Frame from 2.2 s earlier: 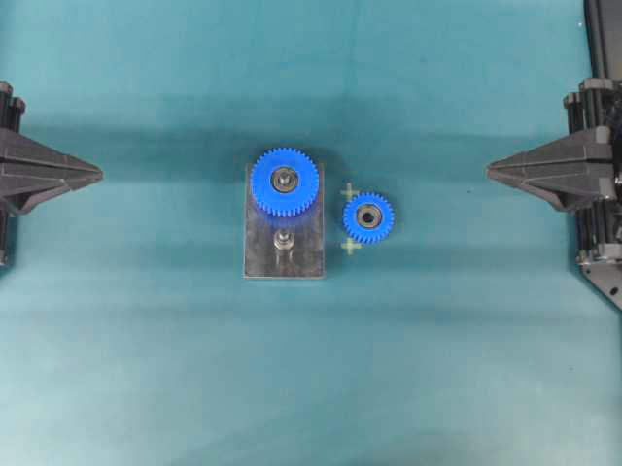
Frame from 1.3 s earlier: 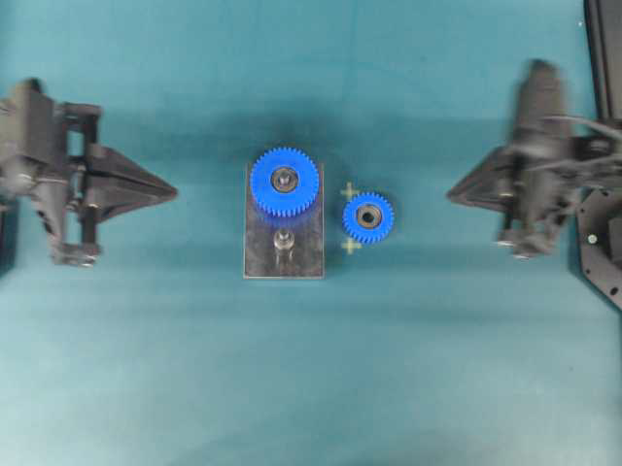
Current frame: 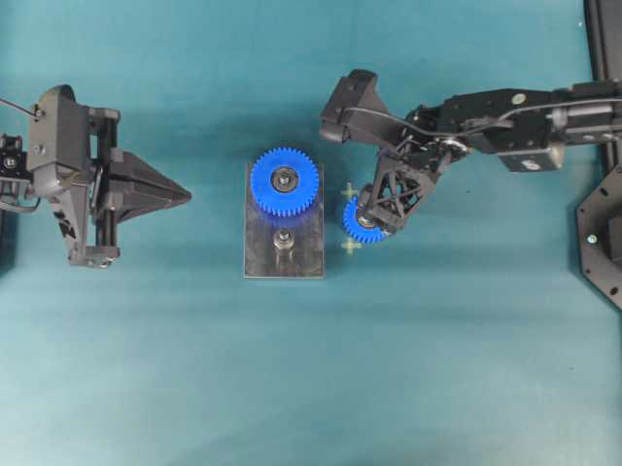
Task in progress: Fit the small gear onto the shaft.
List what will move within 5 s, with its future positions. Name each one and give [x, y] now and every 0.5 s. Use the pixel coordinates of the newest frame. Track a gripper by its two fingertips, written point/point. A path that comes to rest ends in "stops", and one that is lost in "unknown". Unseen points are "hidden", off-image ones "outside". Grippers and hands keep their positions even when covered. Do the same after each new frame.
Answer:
small blue gear: [368, 217] [368, 217] [370, 217] [351, 217] [308, 224] [287, 231] [286, 233] stops
robot's left gripper: [201, 198]/[201, 200] [201, 199]/[201, 201] [202, 198]/[202, 201] [201, 198]/[201, 200] [201, 198]/[202, 200] [201, 198]/[201, 200] [199, 199]/[199, 201] [198, 209]/[198, 211] [198, 212]/[198, 214] [198, 217]/[198, 220] [198, 217]/[198, 220]
robot's right gripper: [364, 216]/[386, 173] [364, 221]/[386, 178] [372, 216]/[382, 195] [368, 208]/[378, 189] [308, 220]/[316, 199] [285, 225]/[294, 204] [283, 231]/[292, 210] [281, 231]/[290, 210] [276, 242]/[292, 205] [304, 241]/[325, 208] [316, 226]/[333, 215]

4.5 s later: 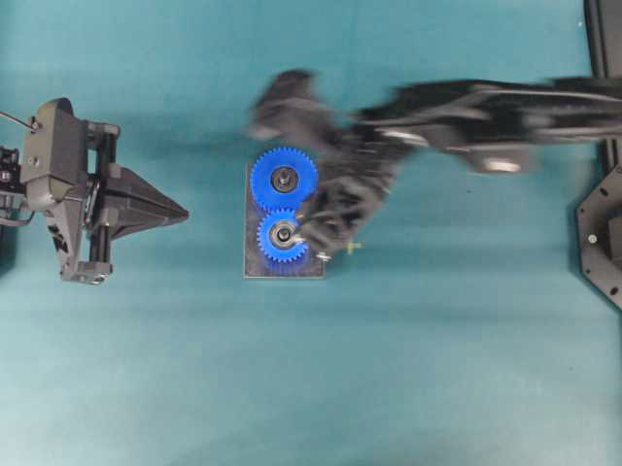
robot's right gripper: [304, 241]/[325, 208] [316, 226]/[333, 215] [289, 202]/[294, 199] [289, 217]/[294, 214] [288, 233]/[293, 230] [316, 241]/[321, 238] [333, 251]/[337, 248] [295, 228]/[299, 225] [336, 283]/[340, 280] [312, 242]/[317, 239] [306, 252]/[311, 248]

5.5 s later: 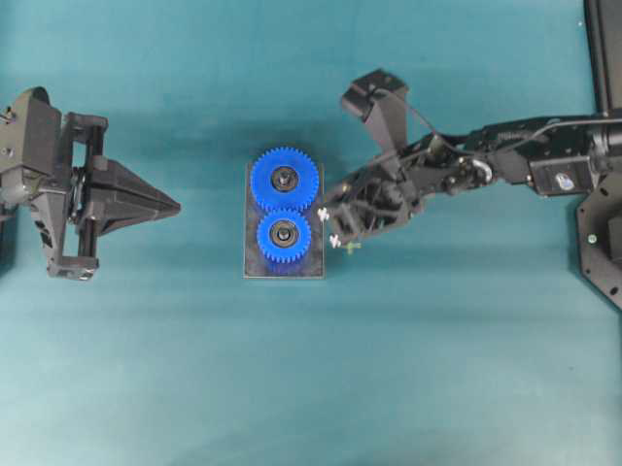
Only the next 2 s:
robot's right gripper: [319, 220]/[324, 216] [314, 257]/[319, 253] [356, 256]/[360, 253] [381, 247]/[384, 235] [381, 243]/[383, 212]

